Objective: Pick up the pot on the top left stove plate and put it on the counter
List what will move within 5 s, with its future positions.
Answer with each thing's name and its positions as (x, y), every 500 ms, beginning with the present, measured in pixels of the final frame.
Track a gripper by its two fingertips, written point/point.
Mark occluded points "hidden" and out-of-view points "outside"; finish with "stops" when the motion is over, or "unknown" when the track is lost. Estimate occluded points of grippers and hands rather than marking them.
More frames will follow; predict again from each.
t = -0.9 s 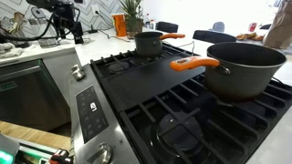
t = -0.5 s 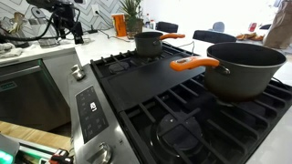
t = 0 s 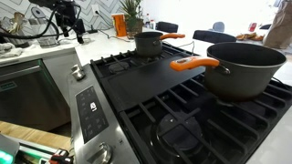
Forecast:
small dark saucepan with orange handle: (151, 44) (151, 44) (151, 44) (151, 44) (151, 44) (151, 44) (151, 44) (151, 44) (153, 43) (150, 43) (142, 40)
gripper: (80, 42)/(68, 38) (97, 23)/(84, 23) (113, 12)/(97, 14) (116, 12)/(100, 14) (125, 18)/(108, 19) (139, 27)/(122, 28) (142, 37)/(130, 38) (141, 43)/(132, 43) (140, 44)/(136, 44) (136, 38)/(135, 38) (129, 36)/(129, 36)

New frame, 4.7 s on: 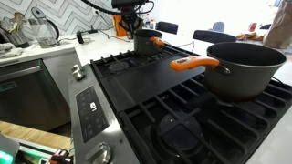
small dark saucepan with orange handle: (148, 42) (138, 39) (128, 35) (119, 32) (118, 32) (105, 37) (99, 36) (98, 37) stops
gripper: (134, 38)/(133, 38) (127, 34)/(126, 34) (116, 33)/(116, 33) (106, 33)/(105, 33) (105, 33)/(105, 33) (94, 38)/(94, 38) (88, 36)/(88, 37) (91, 38)/(91, 39) (93, 38)/(93, 39) (88, 25)/(85, 30) (78, 14)/(69, 20)

